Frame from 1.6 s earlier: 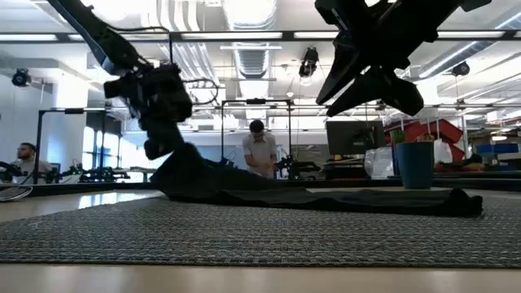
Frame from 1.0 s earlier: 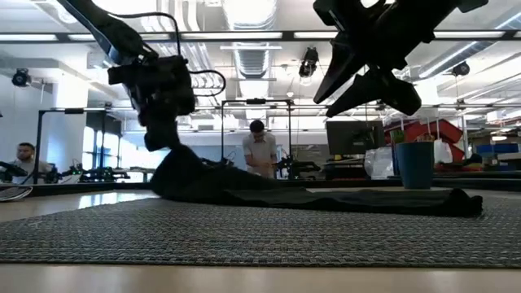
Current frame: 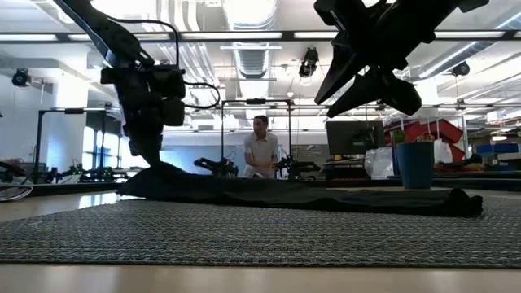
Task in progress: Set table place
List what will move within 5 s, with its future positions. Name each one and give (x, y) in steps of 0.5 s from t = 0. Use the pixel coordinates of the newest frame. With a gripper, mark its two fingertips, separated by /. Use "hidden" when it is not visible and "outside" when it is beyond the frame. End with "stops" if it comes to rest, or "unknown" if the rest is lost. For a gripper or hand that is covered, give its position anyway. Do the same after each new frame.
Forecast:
left gripper: (155, 167)/(158, 166) (157, 165)/(161, 165) (159, 163)/(164, 164) (161, 163)/(166, 164) (164, 163)/(168, 163) (166, 163)/(170, 162) stops
right gripper: (316, 103)/(328, 116) (336, 126)/(349, 135) (357, 148)/(371, 155) (366, 158)/(380, 163) (352, 154)/(365, 158) (342, 150)/(353, 155) (329, 132)/(340, 139) (311, 99)/(321, 110) (325, 103)/(334, 111) (359, 134)/(370, 141) (394, 166)/(406, 170)

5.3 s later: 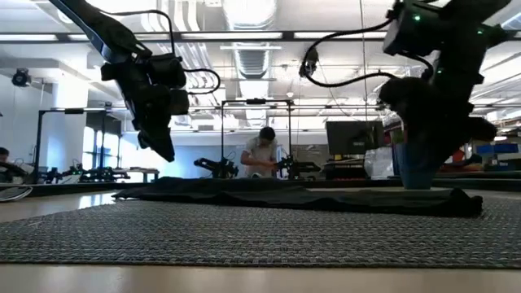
black cloth napkin: (298, 197) (298, 197) (298, 197) (303, 196) (310, 195) (321, 192) (329, 189) (333, 187) stops
left gripper: (169, 162)/(173, 161) (169, 162)/(173, 161) (169, 162)/(173, 161) (170, 162)/(174, 161) (171, 161)/(176, 160) (173, 160)/(178, 159) (179, 154)/(184, 153) (195, 139)/(201, 138) (216, 124)/(222, 121) (233, 118)/(239, 114) (233, 137)/(240, 133)
right gripper: (410, 172)/(427, 176) (431, 178)/(449, 184) (433, 189)/(453, 194) (431, 187)/(440, 189) (426, 180)/(431, 181) (417, 168)/(421, 169) (408, 157)/(412, 158) (408, 151)/(412, 153) (404, 149)/(408, 151) (395, 148)/(399, 150) (387, 145)/(391, 146)

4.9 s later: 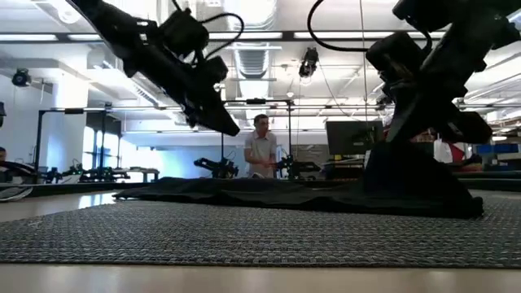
black cloth napkin: (334, 186) (334, 186) (334, 185) (335, 172) (332, 160) (331, 155) (332, 151) (326, 141) (321, 131) (322, 124) (332, 121)
left gripper: (233, 136)/(239, 132) (234, 142)/(241, 136) (236, 139)/(243, 131) (236, 139)/(242, 131) (236, 138)/(241, 130) (250, 120)/(251, 109) (271, 99)/(269, 85) (289, 90)/(290, 74) (307, 80)/(311, 63) (317, 75)/(324, 57) outside
right gripper: (388, 145)/(392, 146) (384, 143)/(388, 145) (379, 139)/(383, 141) (372, 107)/(375, 110) (366, 80)/(369, 83) (364, 70)/(367, 74) (360, 65)/(363, 68) (352, 55)/(356, 58) (345, 45)/(348, 48) (340, 39)/(344, 42) outside

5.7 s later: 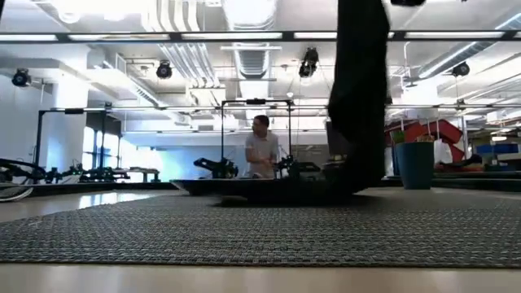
black cloth napkin: (346, 118) (313, 110) (318, 118) (317, 119) (317, 120) (317, 120) (312, 116) (299, 96) (292, 82) (299, 72) (278, 88)
left gripper: outside outside outside outside (262, 43)/(275, 33) (271, 61)/(276, 55) (257, 52)/(261, 48) (228, 19)/(232, 15) outside outside outside

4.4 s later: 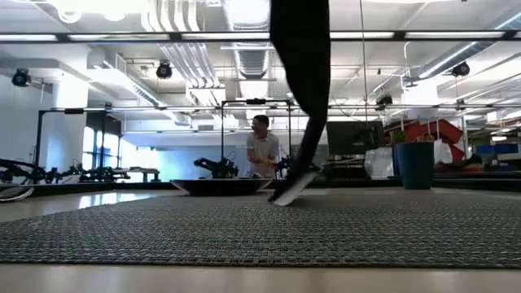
black cloth napkin: (303, 69) (282, 85) (262, 101) (234, 118) (225, 138) (231, 146) (239, 144) (251, 133) (278, 113) (306, 103) (316, 103)
left gripper: outside outside outside (173, 24)/(178, 22) (181, 64)/(186, 63) (191, 79)/(197, 77) (206, 73)/(210, 71) (223, 41)/(227, 38) outside outside outside
right gripper: outside outside outside (250, 24)/(252, 27) (244, 66)/(247, 69) (258, 78)/(260, 82) (267, 75)/(270, 78) (272, 52)/(275, 55) (289, 17)/(292, 18) outside outside

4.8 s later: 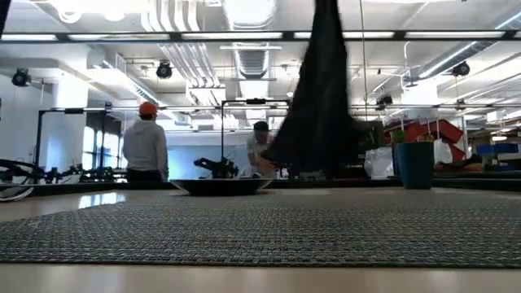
black cloth napkin: (319, 108) (312, 96) (273, 100) (239, 116) (241, 136) (255, 159) (268, 172) (281, 179) (284, 183) (285, 187) (285, 188)
left gripper: outside outside (194, 12)/(199, 10) (177, 31)/(182, 28) (195, 58)/(200, 54) (245, 82)/(249, 78) (277, 105)/(280, 102) (297, 128)/(300, 125) (293, 138)/(300, 130) (283, 144)/(296, 131) (244, 164)/(257, 159)
right gripper: outside outside (271, 22)/(274, 25) (257, 43)/(259, 46) (258, 70)/(260, 73) (275, 91)/(278, 94) (295, 113)/(298, 116) (316, 136)/(319, 139) (329, 125)/(332, 132) (341, 106)/(343, 118) (350, 142)/(367, 145)

